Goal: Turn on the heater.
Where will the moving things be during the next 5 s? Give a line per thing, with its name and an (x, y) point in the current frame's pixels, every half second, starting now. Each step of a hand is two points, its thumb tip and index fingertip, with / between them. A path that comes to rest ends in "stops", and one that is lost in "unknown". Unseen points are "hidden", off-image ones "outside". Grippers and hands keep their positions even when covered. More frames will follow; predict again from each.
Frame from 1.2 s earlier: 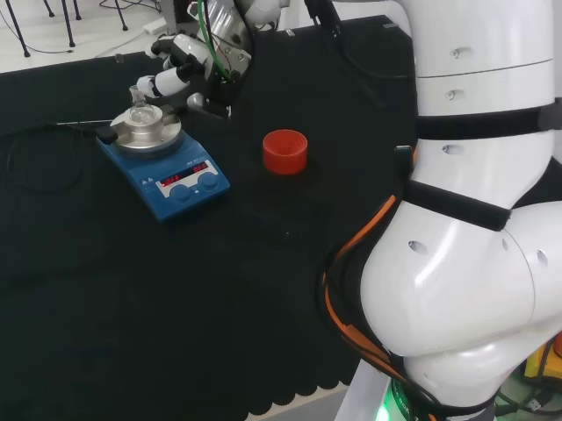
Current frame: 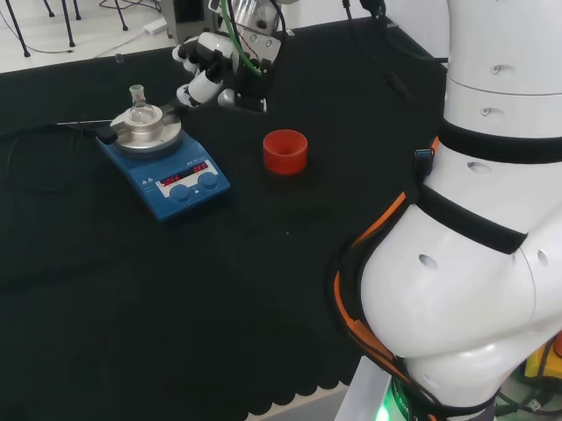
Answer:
white and black robot hand: (183, 96)/(177, 55) (200, 120)/(185, 77) (215, 147)/(192, 106) (214, 152)/(191, 117) (213, 156)/(190, 127) (210, 169)/(184, 145) (206, 181)/(179, 162) (204, 192)/(175, 177) (206, 196)/(177, 180) stops

